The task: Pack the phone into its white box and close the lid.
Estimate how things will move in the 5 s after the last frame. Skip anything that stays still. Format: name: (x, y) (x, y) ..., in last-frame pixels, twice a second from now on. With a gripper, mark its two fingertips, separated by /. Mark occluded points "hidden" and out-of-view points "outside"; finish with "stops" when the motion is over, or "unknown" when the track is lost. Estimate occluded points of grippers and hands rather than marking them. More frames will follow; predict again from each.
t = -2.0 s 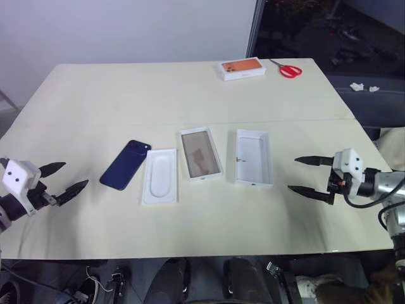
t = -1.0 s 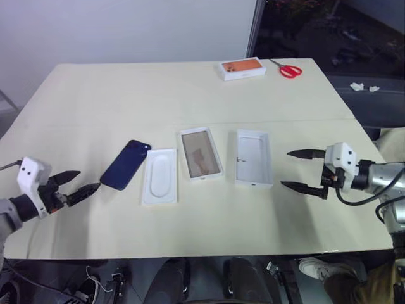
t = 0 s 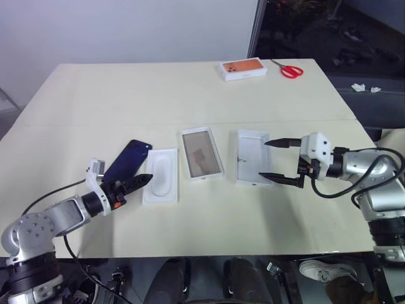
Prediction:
white insert tray: (160, 176) (163, 176) (169, 175) (168, 171) (150, 167) (147, 170) (149, 167) (154, 159) (159, 156) (178, 158) (195, 161)
white box base with brown interior: (202, 154) (204, 154) (204, 155) (203, 155) (201, 154) (200, 154) (201, 159) (200, 164) (201, 168) stops
left gripper: (147, 179)/(153, 175) (151, 180)/(159, 172) (157, 182)/(160, 180) (156, 179)/(157, 178) (137, 175)/(138, 173) (132, 177)/(134, 175) (135, 174)/(136, 173) (140, 167)/(141, 165) (145, 163)/(146, 162) (163, 164)/(165, 163) (181, 165)/(182, 163)
right gripper: (264, 144)/(258, 173) (262, 144)/(256, 173) (261, 142)/(254, 171) (258, 140)/(251, 170) (219, 151)/(216, 182) (203, 169)/(202, 184) (200, 180)/(199, 185) (198, 186)/(197, 191) (194, 185)/(194, 200) (227, 156)/(225, 175) (230, 156)/(227, 175)

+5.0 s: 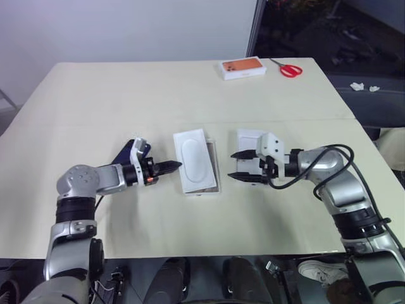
white insert tray: (195, 161) (199, 163) (203, 165) stops
left gripper: (181, 165)/(182, 163) (177, 161)/(180, 158) (172, 157)/(178, 153) (150, 145)/(164, 150) (142, 137)/(160, 148) (142, 139)/(160, 148) (141, 138)/(159, 146) (142, 138)/(160, 146) (142, 138)/(160, 147) stops
right gripper: (230, 156)/(227, 175) (227, 152)/(223, 171) (223, 148)/(220, 167) (205, 168)/(204, 174) (195, 178)/(195, 180) (191, 177)/(191, 179) (197, 149)/(197, 151) (195, 165)/(195, 167) (194, 153)/(194, 155) (206, 156)/(206, 158) (197, 162)/(197, 164)

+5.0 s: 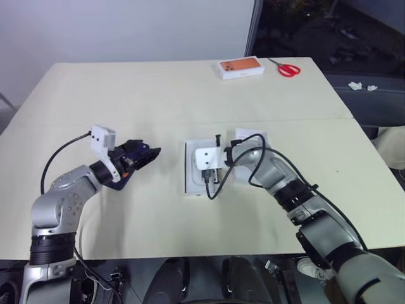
white insert tray: (202, 166) (202, 166) (202, 166) (200, 166) (197, 167) (194, 167) (194, 167) (194, 167) (198, 167) (204, 165) (204, 165)
right gripper: (197, 162)/(197, 164) (210, 149)/(210, 151) (218, 149)/(218, 151) (214, 154)/(214, 156) (213, 159)/(213, 161) (212, 163)/(212, 165) (189, 146)/(189, 148) (192, 171)/(192, 173) (198, 165)/(198, 167) (197, 161)/(197, 163) (228, 170)/(228, 172)

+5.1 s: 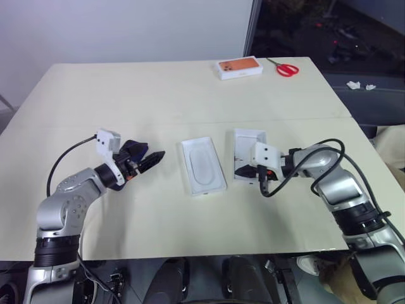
white insert tray: (204, 165) (205, 165) (205, 165) (202, 165) (194, 167) stops
white box base with brown interior: (204, 167) (205, 167) (205, 167) (202, 167) (194, 168) stops
dark blue phone: (123, 165) (124, 165) (124, 165) (125, 165) (124, 165) (123, 165) (128, 166) (138, 168) (144, 170) (143, 169) (140, 171)
left gripper: (147, 143)/(165, 151) (147, 143)/(165, 151) (147, 143)/(165, 150) (147, 142)/(164, 150) (134, 143)/(153, 151) (114, 152)/(130, 156) (110, 164)/(122, 163) (123, 170)/(134, 165) (131, 172)/(141, 167) (138, 172)/(148, 168) (137, 174)/(147, 170)
right gripper: (234, 172)/(234, 174) (232, 175)/(232, 177) (235, 188)/(235, 190) (221, 184)/(221, 186) (206, 171)/(206, 173) (178, 152)/(178, 154) (148, 162)/(148, 164) (151, 169)/(151, 171) stops

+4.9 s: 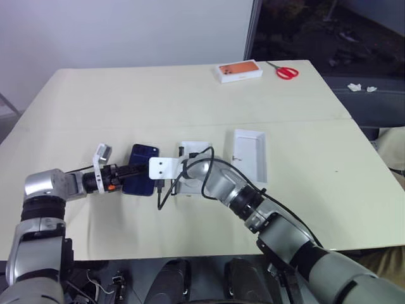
dark blue phone: (140, 170) (140, 174) (142, 174) (141, 170) (130, 160) (130, 155) (132, 155) (135, 155) stops
left gripper: (138, 172)/(147, 168) (135, 181)/(144, 178) (142, 184)/(145, 181) (140, 181)/(142, 179) (131, 172)/(133, 169) (130, 167)/(132, 165) (133, 168)/(135, 165) (136, 167)/(137, 165) stops
right gripper: (153, 172)/(153, 174) (153, 172)/(153, 174) (153, 172)/(153, 174) (155, 165)/(155, 168) (177, 160)/(174, 179) (184, 179)/(185, 198) (187, 186)/(188, 200) (189, 187)/(188, 198) (190, 189)/(189, 197) (185, 183)/(185, 199) (185, 175)/(183, 196)

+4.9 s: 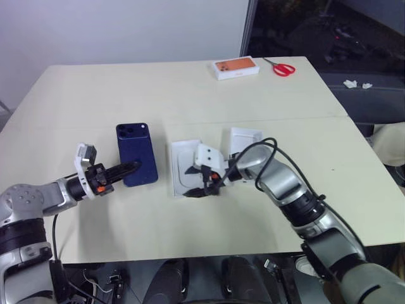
white insert tray: (189, 167) (189, 168) (187, 168) (184, 170) (178, 174) (174, 177) stops
white box base with brown interior: (189, 168) (189, 169) (187, 170) (184, 171) (178, 175) (174, 178) stops
dark blue phone: (137, 155) (137, 155) (138, 155) (139, 156) (139, 157) (140, 158) (147, 162) (160, 170) (166, 174) (173, 178) (174, 179)
left gripper: (138, 167)/(140, 164) (138, 167)/(140, 164) (139, 167)/(141, 165) (139, 168)/(141, 166) (140, 169)/(142, 166) (142, 170)/(143, 167) (147, 173)/(149, 171) (158, 181)/(161, 178) (160, 183)/(166, 178) (161, 185)/(171, 179) (145, 183)/(153, 179)
right gripper: (184, 173)/(182, 194) (187, 184)/(187, 203) (186, 186)/(185, 198) (183, 189)/(181, 199) (175, 194)/(173, 204) (174, 190)/(171, 208) (183, 171)/(181, 182) (197, 158)/(195, 165) (202, 158)/(200, 165) (207, 158)/(204, 165) (202, 162)/(201, 166)

